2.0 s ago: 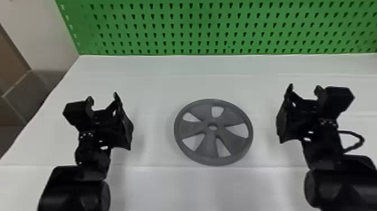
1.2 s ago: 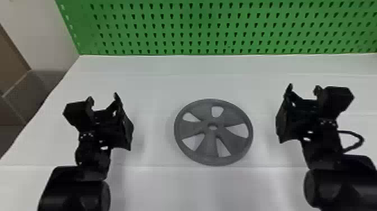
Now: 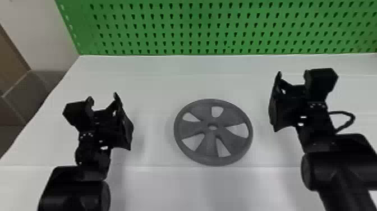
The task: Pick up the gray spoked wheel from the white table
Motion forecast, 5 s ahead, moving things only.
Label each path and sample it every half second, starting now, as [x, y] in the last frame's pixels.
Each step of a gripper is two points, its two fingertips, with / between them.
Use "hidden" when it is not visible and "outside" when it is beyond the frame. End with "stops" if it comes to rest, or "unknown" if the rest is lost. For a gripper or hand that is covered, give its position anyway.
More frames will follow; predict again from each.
robot's left gripper: [96, 98]/[119, 95] [95, 98]/[118, 95] [94, 97]/[116, 94] [93, 96]/[116, 93] [93, 96]/[116, 93] [96, 93]/[119, 91] [97, 91]/[120, 90] stops
robot's right gripper: [282, 73]/[306, 72] [291, 56]/[315, 54] [290, 39]/[316, 35] [274, 53]/[295, 52] [276, 83]/[297, 82] [277, 109]/[297, 108] [273, 121]/[293, 121] [272, 119]/[291, 119] [266, 122]/[285, 122] [259, 126]/[278, 126] [248, 127]/[267, 127]

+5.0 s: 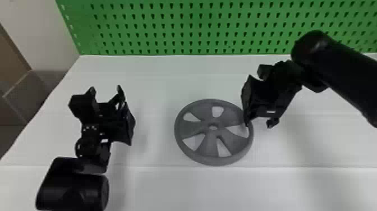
robot's right gripper: [248, 127]/[267, 127] [240, 125]/[258, 127] [241, 126]/[259, 126] [239, 123]/[268, 124] [240, 125]/[268, 126] [237, 130]/[265, 131] [237, 133]/[265, 134] [240, 133]/[261, 134] [244, 133]/[257, 134] [248, 133]/[255, 133] [248, 133]/[254, 133]

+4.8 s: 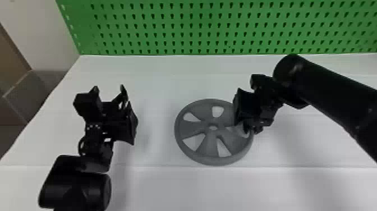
gray spoked wheel: [214, 131] [213, 132] [213, 133] [213, 130] [216, 110] [219, 89] [220, 62] [222, 39] [227, 41] [234, 50] [240, 59]
robot's left gripper: [102, 88]/[125, 87] [102, 88]/[125, 87] [102, 87]/[125, 87] [102, 88]/[125, 88] [101, 89]/[124, 89] [99, 90]/[122, 89] [94, 91]/[117, 90] [88, 91]/[111, 89] [86, 91]/[109, 89] [88, 91]/[112, 89] [95, 93]/[117, 90]
robot's right gripper: [248, 133]/[254, 133] [249, 135]/[252, 135] [250, 137]/[253, 137] [250, 136]/[253, 136] [253, 122]/[256, 122] [258, 97]/[260, 97] [256, 65]/[258, 66] [258, 40]/[261, 40] [263, 46]/[266, 46] [273, 55]/[276, 56] [281, 67]/[284, 67]

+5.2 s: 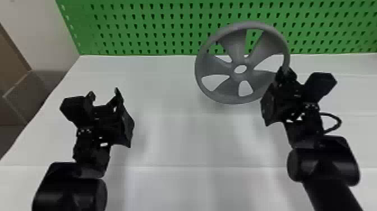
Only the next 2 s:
gray spoked wheel: [242, 62] [235, 66] [231, 68] [226, 70] [225, 69]
robot's right gripper: [283, 68]/[286, 68] [275, 70]/[278, 70] [271, 72]/[274, 72] [266, 71]/[269, 71] [265, 70]/[268, 70]

